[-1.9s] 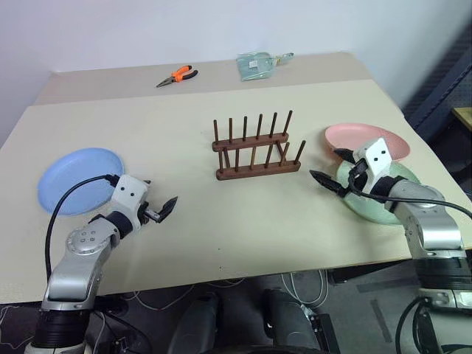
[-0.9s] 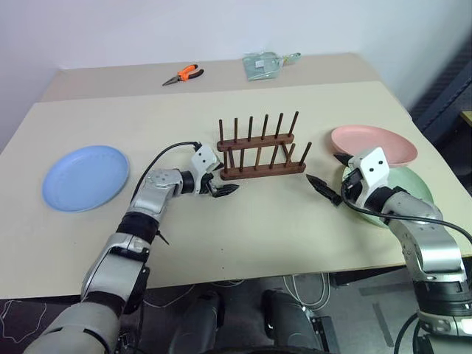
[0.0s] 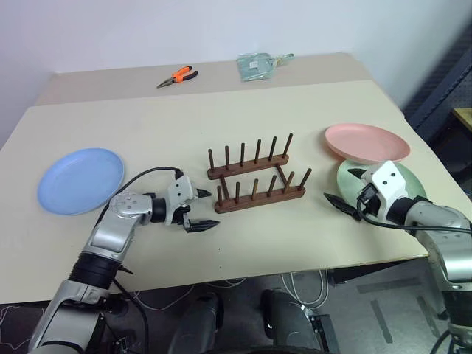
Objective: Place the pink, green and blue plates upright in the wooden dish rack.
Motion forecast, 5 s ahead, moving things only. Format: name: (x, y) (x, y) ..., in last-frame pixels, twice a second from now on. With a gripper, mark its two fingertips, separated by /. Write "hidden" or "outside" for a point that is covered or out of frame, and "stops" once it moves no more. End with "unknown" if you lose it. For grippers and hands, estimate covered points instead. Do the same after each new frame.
wooden dish rack: (259, 178) (259, 178) (255, 157) (256, 155) stops
pink plate: (369, 143) (369, 143) (369, 143) (369, 139) (370, 136) (336, 85) (307, 78) (300, 110) (297, 119) (296, 123) (296, 123)
green plate: (382, 192) (382, 192) (382, 192) (382, 192) (382, 192) (387, 193) (388, 193) (386, 192) (384, 190) (374, 149) (343, 46)
left gripper: (212, 194)/(221, 222) (224, 229)/(228, 237) (223, 186)/(228, 190) (236, 188)/(240, 193) (249, 190)/(253, 196) (240, 186)/(245, 192) (232, 183)/(237, 189) (235, 184)/(240, 190) (242, 186)/(247, 192) (241, 186)/(246, 191) (229, 182)/(235, 187)
right gripper: (323, 193)/(347, 170) (299, 215)/(301, 212) (285, 181)/(289, 178) (320, 173)/(323, 169) (355, 165)/(357, 159) (329, 121)/(335, 116) (297, 112)/(305, 109) (303, 149)/(313, 143) (328, 188)/(344, 176) (339, 158)/(353, 149) (330, 42)/(341, 40)

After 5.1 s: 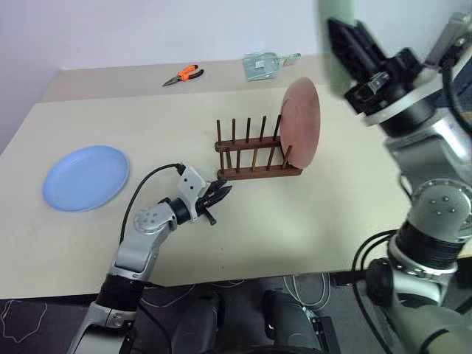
green plate: (337, 26) (253, 93) (263, 117) (257, 125) (263, 125) (263, 125) (263, 125) (263, 125) (263, 125) (255, 125) (255, 125)
blue plate: (83, 181) (83, 181) (83, 181) (83, 181) (83, 179) (102, 155) (139, 105) (162, 78) (185, 50) (207, 101) (218, 126)
left gripper: (227, 181)/(232, 186) (207, 176)/(212, 181) (204, 176)/(217, 187) (105, 150)/(141, 150) (57, 200)/(60, 206) (70, 175)/(74, 182) (82, 144)/(95, 151) (82, 147)/(107, 152) (81, 149)/(119, 153) (155, 171)/(184, 181) (167, 175)/(195, 188)
right gripper: (328, 19)/(339, 18) (248, 73)/(254, 72) (254, 74)/(260, 74) (227, 77)/(255, 46) (183, 165)/(193, 116) (188, 169)/(197, 122) (183, 146)/(192, 111) (178, 117)/(188, 98) (173, 89)/(184, 86) (195, 103)/(206, 102) (198, 97)/(221, 91)

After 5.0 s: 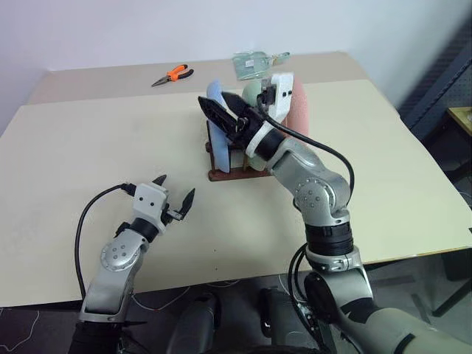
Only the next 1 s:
right gripper: (198, 97)/(221, 91) (290, 60)/(319, 29) (321, 167)/(344, 153)

